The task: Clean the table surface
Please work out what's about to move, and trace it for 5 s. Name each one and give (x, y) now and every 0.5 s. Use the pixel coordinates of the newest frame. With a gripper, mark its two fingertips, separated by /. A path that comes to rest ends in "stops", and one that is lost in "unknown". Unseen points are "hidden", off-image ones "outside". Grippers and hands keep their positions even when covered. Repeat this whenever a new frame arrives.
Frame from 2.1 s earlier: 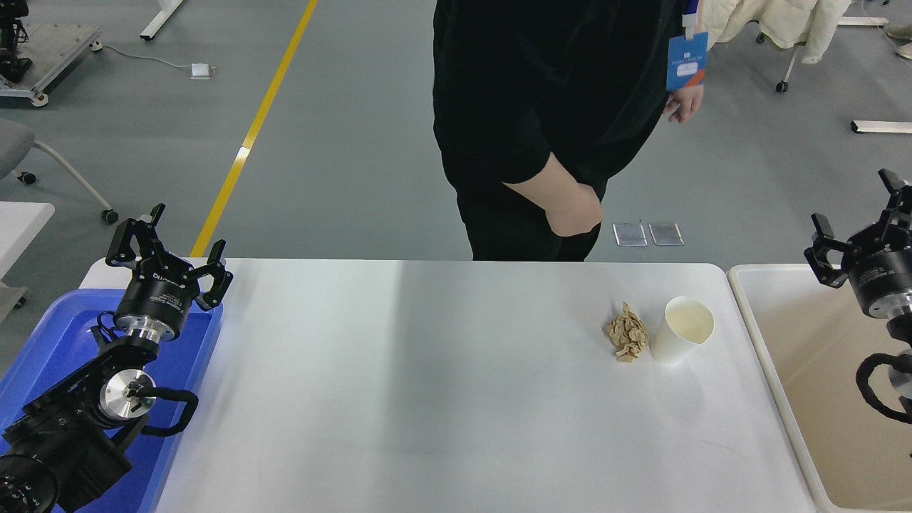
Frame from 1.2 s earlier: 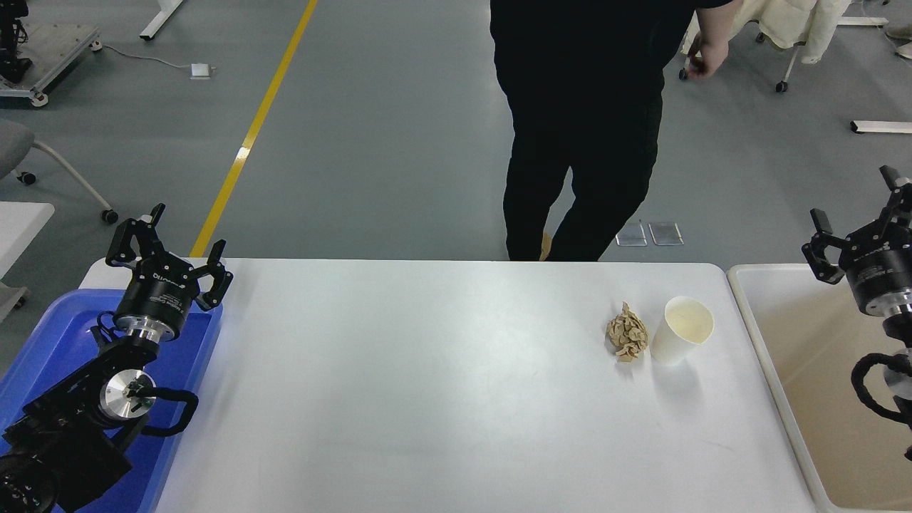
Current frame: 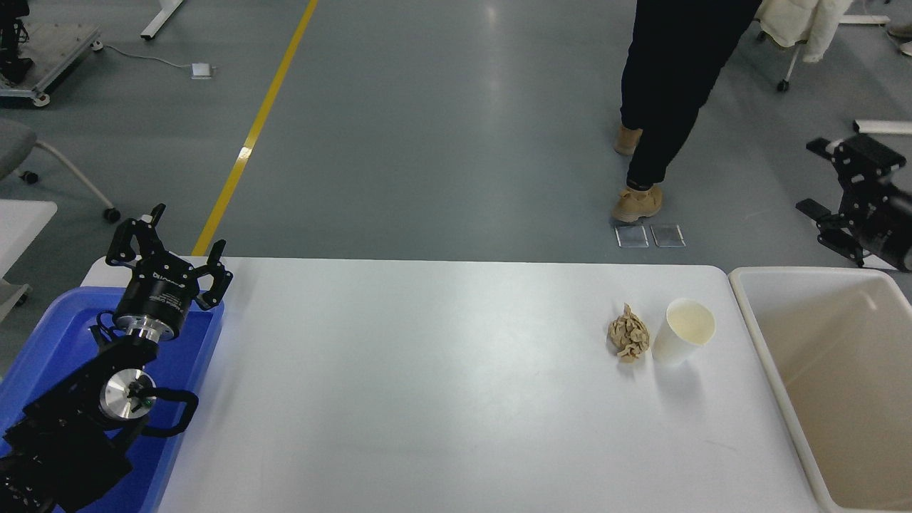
white paper cup: (681, 331) (681, 331) (681, 331) (681, 331) (682, 332) (687, 339) (718, 268) (832, 135) hidden hidden hidden
robot's right gripper: (820, 138)/(805, 193) (723, 191)/(764, 211) (670, 296)/(715, 285) (677, 335)/(714, 322) (691, 331)/(694, 330) (696, 338)/(696, 338) (724, 276)/(724, 276) (837, 125)/(837, 125) outside outside outside

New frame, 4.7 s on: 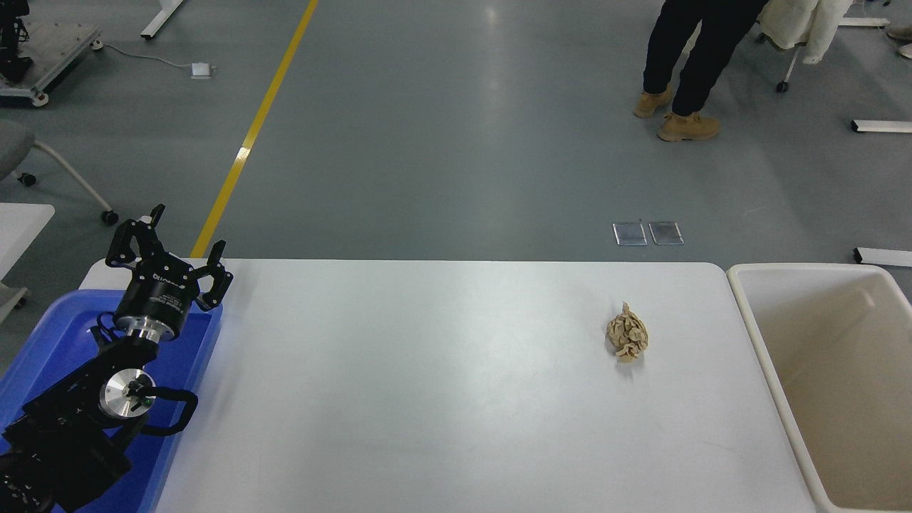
robot's right gripper: outside outside (890, 345)/outside outside outside outside/(835, 102) (821, 175)/(762, 214) (830, 175)/(774, 215) (773, 168)/(765, 218) (672, 203)/(709, 225) (603, 312)/(644, 303)

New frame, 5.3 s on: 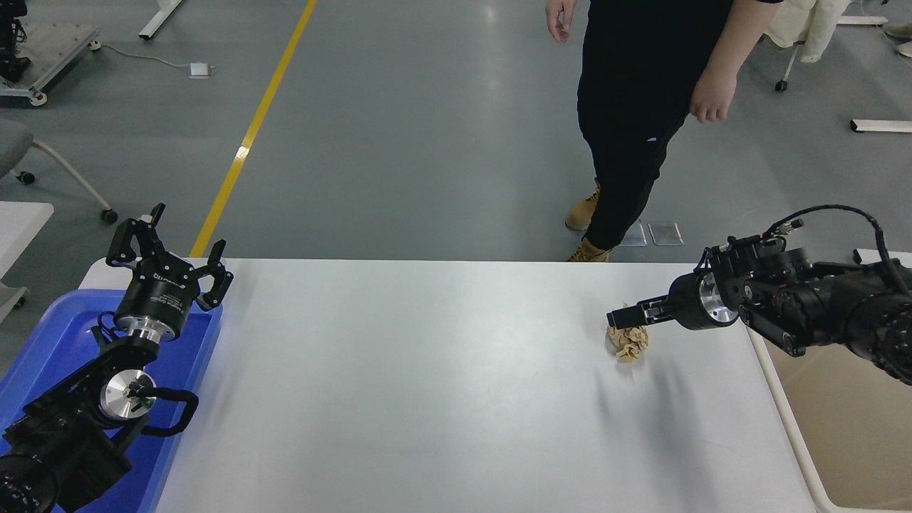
crumpled brown paper ball: (627, 333) (627, 333) (627, 333) (625, 334) (621, 331) (627, 298) (655, 209) (773, 104) (889, 113) hidden (894, 359)
robot's right gripper: (607, 325)/(649, 312) (609, 342)/(650, 328) (612, 339)/(653, 332) (607, 336)/(639, 332) (622, 341)/(622, 341) (625, 310)/(625, 310) (644, 206)/(644, 206) (780, 98)/(780, 98) outside outside (899, 364)/(899, 364)

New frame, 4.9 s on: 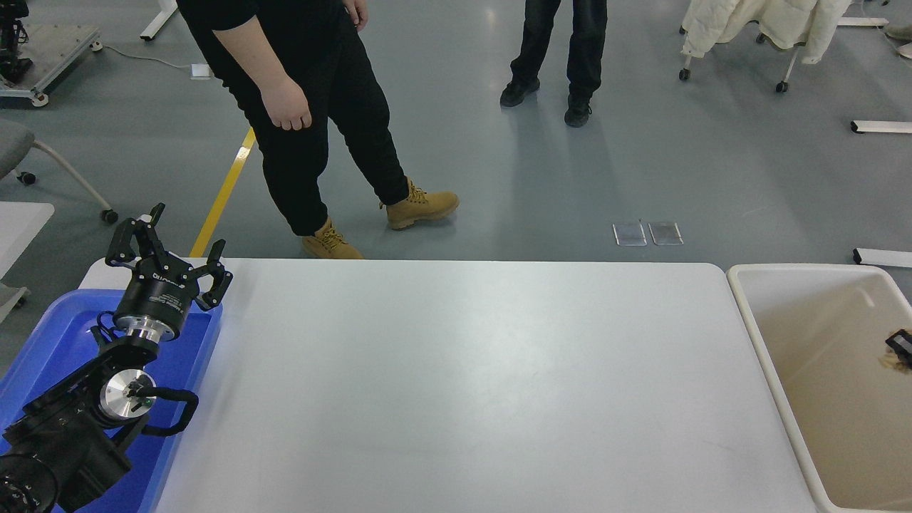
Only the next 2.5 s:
crumpled brown paper ball: (901, 355) (871, 376) (861, 380) hidden hidden hidden
robot's right gripper: (908, 355)/(908, 355) (863, 359)/(903, 392) (860, 336)/(910, 378) (865, 214)/(874, 266) (860, 50)/(818, 111) (801, 119)/(753, 166)

